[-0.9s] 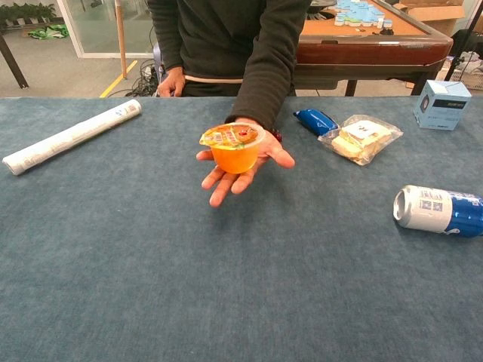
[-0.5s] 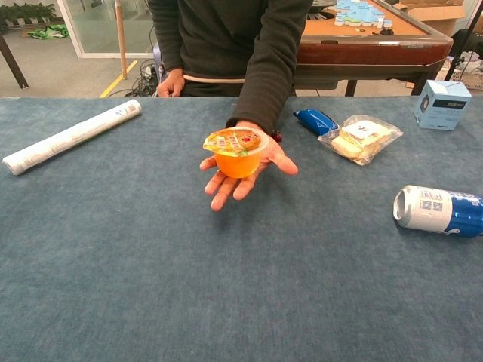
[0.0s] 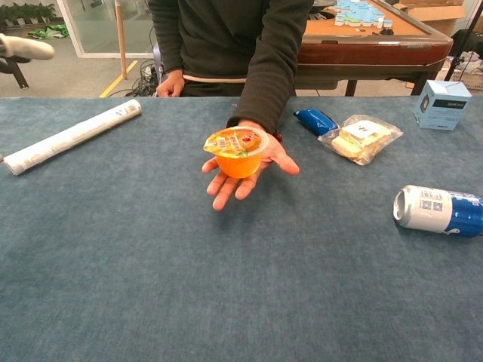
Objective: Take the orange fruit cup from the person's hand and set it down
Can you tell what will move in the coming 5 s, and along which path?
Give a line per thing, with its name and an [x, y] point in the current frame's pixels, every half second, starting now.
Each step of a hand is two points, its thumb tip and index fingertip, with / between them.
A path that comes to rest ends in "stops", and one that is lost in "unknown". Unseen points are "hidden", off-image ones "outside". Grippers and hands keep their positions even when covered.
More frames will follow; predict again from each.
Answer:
orange fruit cup: [238, 152] [239, 152] [240, 152] [239, 151] [239, 150] [232, 144] [186, 120] [142, 135] [143, 158] [142, 163] [140, 164]
white robot hand: [1, 158]/[53, 52] [122, 150]/[182, 62] [201, 153]/[265, 82] [227, 164]/[286, 105] [232, 173]/[281, 131] [229, 166]/[263, 136] [186, 142]/[217, 109] [143, 155]/[169, 126] [140, 169]/[175, 120] [113, 147]/[146, 86] [40, 135]/[64, 69]
human hand on the right: [297, 171]/[240, 197] [298, 173]/[241, 195] [298, 174]/[241, 194] [296, 174]/[239, 193] [296, 174]/[238, 194] [296, 174]/[237, 194] [295, 171]/[234, 186] [294, 170]/[233, 184] stops

